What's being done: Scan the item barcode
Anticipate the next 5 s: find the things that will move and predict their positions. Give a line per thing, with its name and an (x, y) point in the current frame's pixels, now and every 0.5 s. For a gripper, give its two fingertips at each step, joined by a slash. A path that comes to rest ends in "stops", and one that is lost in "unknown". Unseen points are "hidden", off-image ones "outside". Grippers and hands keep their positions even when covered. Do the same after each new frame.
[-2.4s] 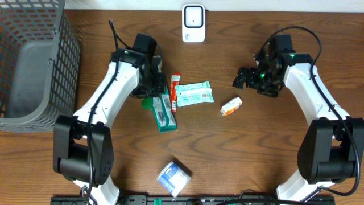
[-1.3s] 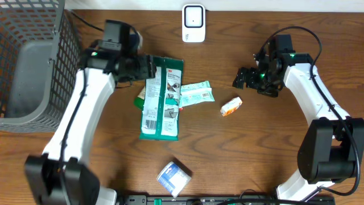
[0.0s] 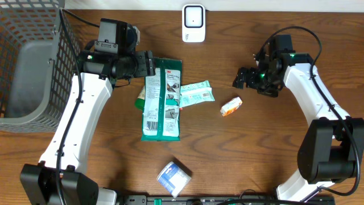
robot's left gripper: (132, 67)/(154, 64) (142, 73)/(143, 73) (142, 73)/(143, 73) (137, 72)/(145, 71) (112, 64)/(131, 59) (86, 62)/(87, 62) (77, 64)/(78, 63) (73, 64)/(88, 55) (72, 71)/(92, 57) stops
robot's right gripper: (234, 85)/(257, 91) (234, 85)/(257, 91) (232, 80)/(254, 87) (236, 93)/(242, 96) (220, 95)/(243, 104) (221, 98)/(231, 101) (216, 106)/(231, 111) (220, 109)/(238, 116) (222, 105)/(238, 113) (224, 107)/(236, 115) (229, 102)/(237, 108)

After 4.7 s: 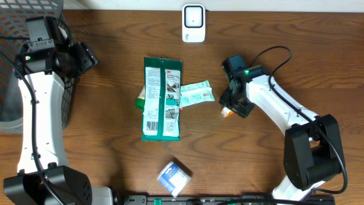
orange tissue pack: (231, 108) (231, 110) (235, 102) (246, 81) (247, 72) (228, 79) (205, 114) (213, 94) (233, 91) (248, 88) (249, 68)
robot's left gripper: (73, 71)/(93, 58) (73, 71)/(93, 58) (75, 73)/(95, 59) (98, 67)/(115, 55) (110, 63)/(125, 53) (111, 62)/(126, 52) (111, 62)/(126, 52) (109, 63)/(124, 53) (99, 65)/(117, 55) (100, 65)/(122, 58) (104, 58)/(128, 54)
robot's right gripper: (227, 105)/(239, 113) (232, 105)/(234, 107) (238, 96)/(239, 97) (249, 78)/(249, 78) (252, 69)/(252, 69) (231, 78)/(230, 77) (212, 112)/(212, 111) (215, 100)/(215, 99) (244, 85)/(245, 85) (250, 91)/(251, 91) (252, 58)/(253, 58)

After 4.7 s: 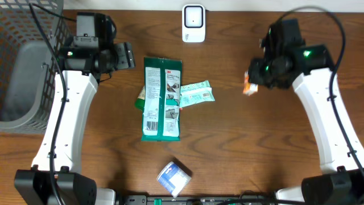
orange tissue pack: (251, 83) (245, 60) (228, 41) (211, 13) hidden hidden hidden hidden hidden hidden (280, 55)
robot's right gripper: (253, 77)/(254, 77) (247, 58)/(248, 58) (231, 30)/(232, 30) (207, 11)/(208, 11) (194, 24)/(195, 25) (192, 16)/(193, 16) (196, 15)/(197, 15) (196, 15)/(197, 15) (196, 16)/(197, 16) (223, 12)/(224, 12) (291, 51)/(292, 52)

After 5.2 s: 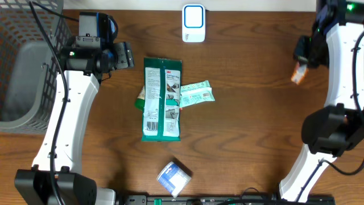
orange tissue pack: (300, 72) (309, 101) (317, 100) (324, 95) (308, 93) (304, 93) (306, 93) stops
robot's right gripper: (304, 69)/(305, 70) (312, 96)/(313, 96) (306, 93)/(322, 99) (310, 79)/(334, 89) (306, 88)/(319, 94) (299, 91)/(299, 91) (301, 92)/(301, 92) (260, 72)/(271, 78) (197, 59)/(209, 57) (180, 81)/(189, 78) (176, 81)/(187, 77)

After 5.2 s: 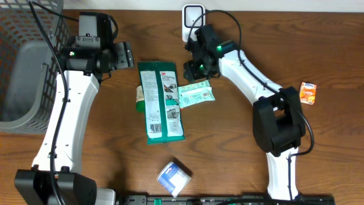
mint wipes pack: (196, 94) (197, 96) (198, 97) (200, 103) (201, 110) (201, 110) (201, 110) (202, 111) (204, 113) (202, 113) (200, 114)
robot's left gripper: (103, 59)/(127, 54) (103, 59)/(127, 54) (103, 59)/(127, 54) (103, 59)/(127, 54) (119, 58)/(127, 57) (154, 84)/(155, 84) (178, 108)/(179, 108) (184, 112)/(185, 112) (187, 114)/(188, 114) stops
robot's right gripper: (185, 76)/(197, 73) (202, 96)/(209, 95) (201, 75)/(214, 72) (196, 95)/(204, 93) (216, 103)/(224, 101) (225, 89)/(235, 89) (213, 103)/(223, 102) (209, 102)/(217, 102) (204, 108)/(209, 109) (200, 111)/(205, 110) (199, 112)/(199, 112)

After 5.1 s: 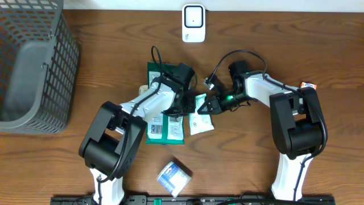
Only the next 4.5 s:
mint wipes pack: (200, 114) (205, 111) (206, 104) (206, 99) (205, 95) (204, 91) (204, 91) (203, 85) (206, 71) (219, 66)
robot's left gripper: (187, 113)/(188, 113) (190, 100)/(191, 100) (194, 108)/(194, 108) (197, 111)/(198, 111) (197, 109)/(198, 109) (200, 104)/(201, 104) (201, 109)/(202, 109) (188, 91)/(189, 91) (127, 72)/(128, 71) (127, 70)/(128, 69)
robot's right gripper: (199, 112)/(199, 112) (205, 108)/(205, 108) (207, 101)/(207, 101) (205, 93)/(205, 93) (203, 88)/(203, 88) (203, 88)/(203, 88) (203, 88)/(203, 88) (202, 84)/(202, 85) (208, 64)/(208, 64) (223, 66)/(223, 67)

